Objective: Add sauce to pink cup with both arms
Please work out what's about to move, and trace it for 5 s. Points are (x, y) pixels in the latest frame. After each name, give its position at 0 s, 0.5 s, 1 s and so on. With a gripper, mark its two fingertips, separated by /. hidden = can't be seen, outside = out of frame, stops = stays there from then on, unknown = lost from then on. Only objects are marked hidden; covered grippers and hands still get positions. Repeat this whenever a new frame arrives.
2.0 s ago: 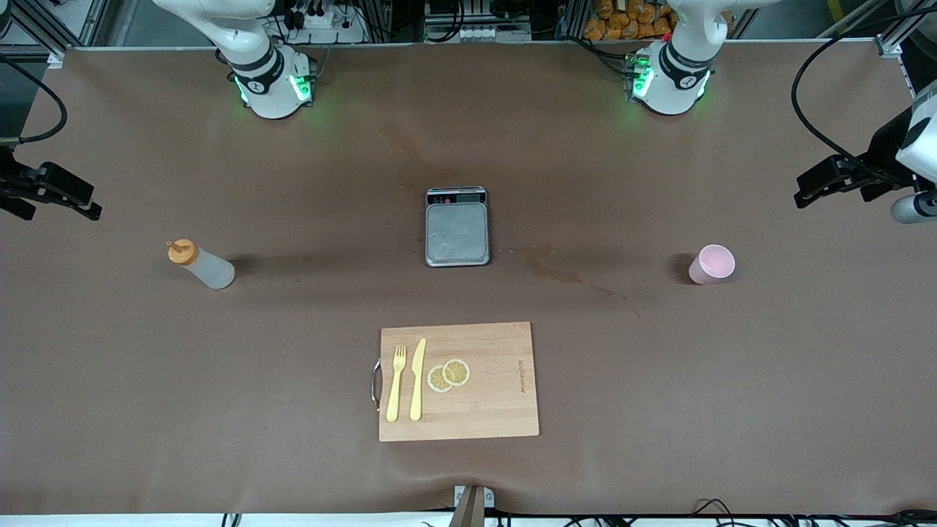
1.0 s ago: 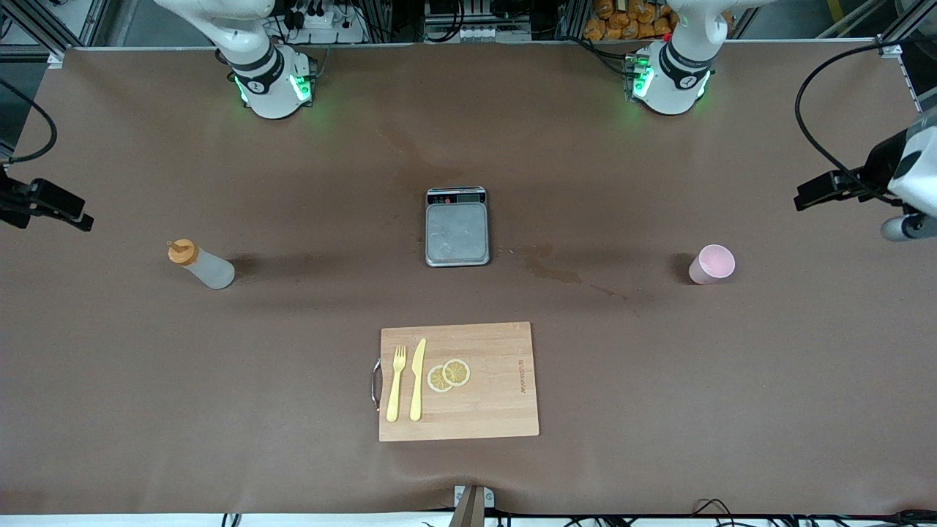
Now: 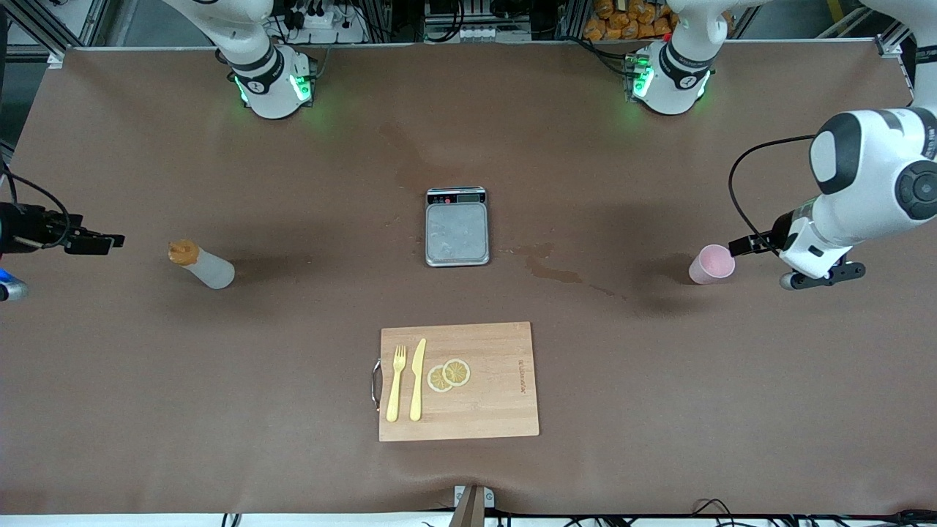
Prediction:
pink cup: (712, 265) (712, 265) (712, 265) (712, 265) (692, 263) (653, 258) (587, 252) (532, 235) (498, 231) (467, 228) (461, 232)
robot's left gripper: (734, 252)/(775, 244) (723, 258)/(761, 249) (718, 260)/(745, 253) (728, 259)/(729, 259) (716, 262)/(717, 261) (671, 257)/(672, 257) (603, 247)/(604, 247) (547, 229)/(548, 229) (503, 221)/(504, 220) (482, 219)/(483, 218) (477, 226)/(478, 226)
robot's right gripper: (83, 221)/(121, 240) (112, 228)/(138, 255) (139, 247)/(148, 279) (166, 254)/(170, 287) (178, 252)/(183, 286) (190, 253)/(196, 287) (201, 253)/(209, 287) (210, 253)/(218, 286) (215, 257)/(221, 280) (217, 261)/(221, 279) (219, 263)/(225, 282)

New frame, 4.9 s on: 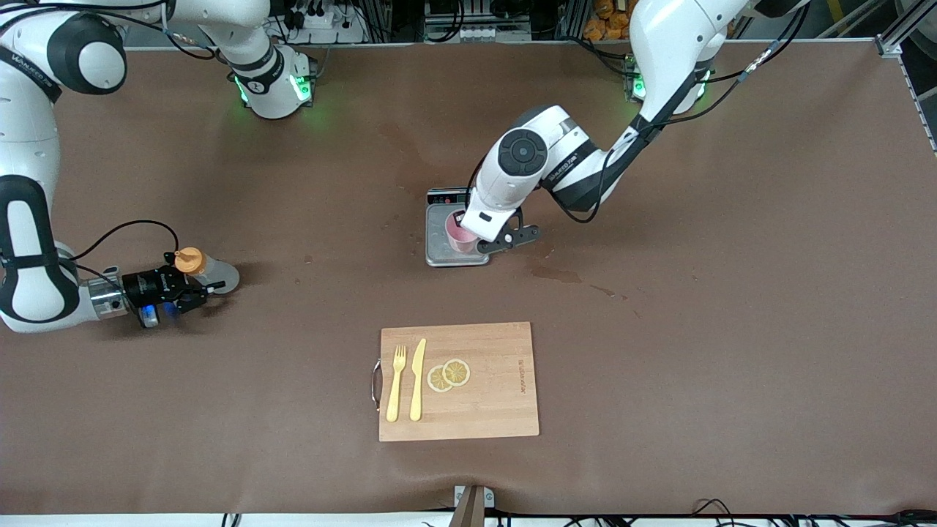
sauce bottle with orange cap: (208, 271) (213, 273) (221, 273) (229, 273) (238, 272) (264, 272) (300, 272) (338, 266) (369, 260) (392, 252) (401, 242)
robot's left gripper: (477, 225)/(478, 224) (473, 228)/(475, 228) (469, 224)/(470, 224) (465, 225)/(472, 222) (458, 241)/(491, 229) (487, 253)/(527, 237) (581, 291)/(626, 278) (638, 297)/(686, 285) (684, 287)/(734, 276) (747, 275)/(801, 263) (794, 234)/(852, 223)
robot's right gripper: (219, 263)/(224, 282) (221, 265)/(228, 285) (232, 265)/(239, 284) (235, 263)/(243, 282) (241, 263)/(250, 282) (266, 262)/(275, 282) (295, 258)/(304, 278) (333, 251)/(340, 272) (363, 244)/(366, 265) (378, 236)/(380, 256) (381, 227)/(383, 247)

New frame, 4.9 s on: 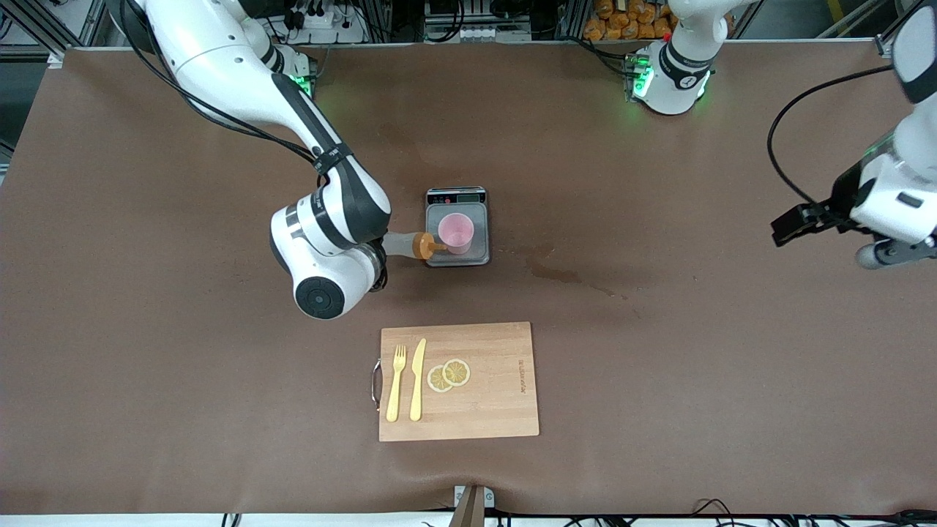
sauce bottle with orange cap: (401, 244) (402, 234) (401, 227) (394, 224) (391, 222) (390, 225) (389, 227) (388, 230) (372, 243) (328, 255) (269, 265)
robot's left gripper: (780, 241)/(836, 228) (831, 215)/(894, 211) (826, 209)/(889, 210) (816, 206)/(876, 207) (820, 199)/(879, 199) (821, 192)/(882, 193) (819, 191)/(880, 192) (818, 191)/(878, 192) (816, 191)/(876, 192) stops
robot's right gripper: (383, 229)/(385, 249) (372, 217)/(373, 237) (376, 211)/(377, 230) (367, 208)/(367, 227) (366, 202)/(365, 221) (366, 203)/(365, 222) (362, 214)/(363, 233) (365, 222)/(370, 241) (358, 233)/(365, 251) (311, 253)/(319, 270) (274, 257)/(282, 274)

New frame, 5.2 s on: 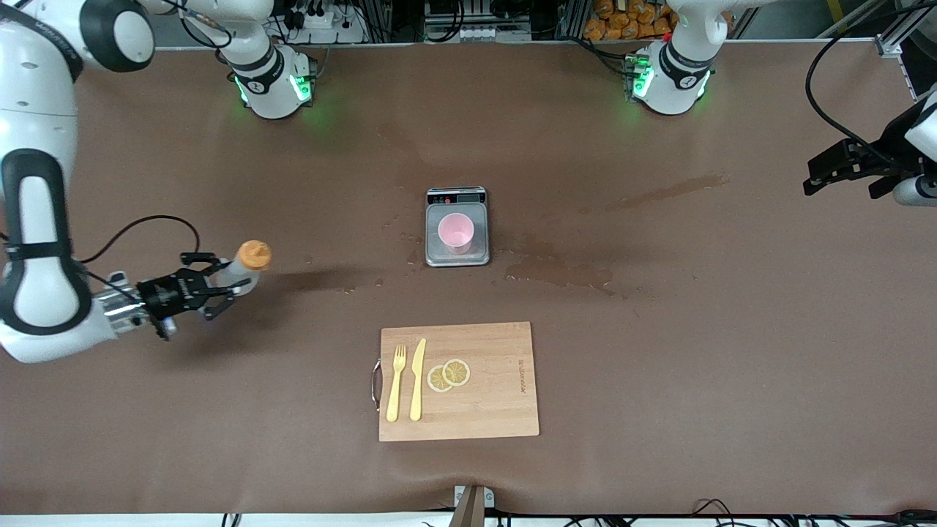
sauce bottle with orange cap: (242, 269) (218, 272) (198, 274) (198, 274) (192, 280) stops
robot's right gripper: (242, 262)/(249, 279) (187, 266)/(190, 284) (201, 266)/(203, 285) (205, 265)/(207, 285) (204, 263)/(206, 290) (200, 262)/(203, 293) (173, 263)/(182, 300) (158, 260)/(173, 296) (158, 252)/(188, 283) (151, 242)/(188, 272) (147, 236)/(186, 263)

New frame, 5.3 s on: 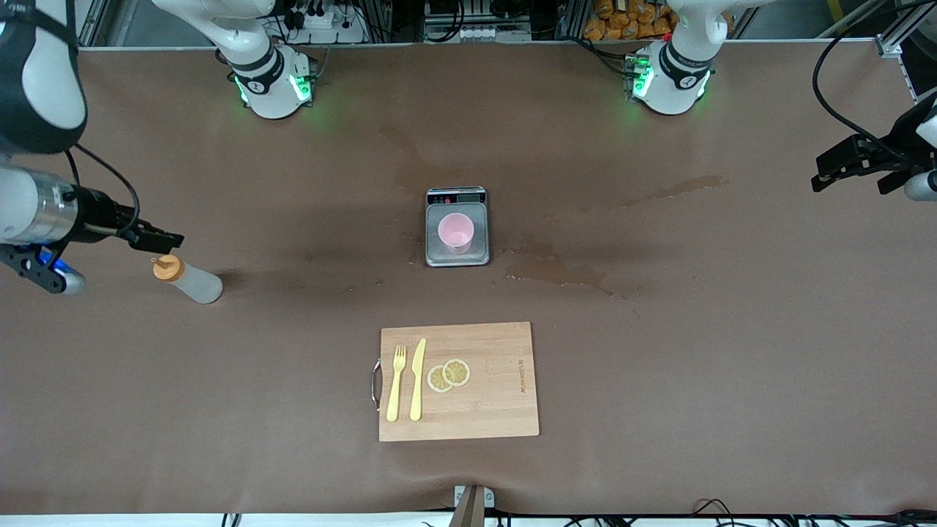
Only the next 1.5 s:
robot's right gripper: (139, 216)/(180, 241) (129, 199)/(175, 221) (93, 199)/(142, 215) (62, 195)/(124, 197)

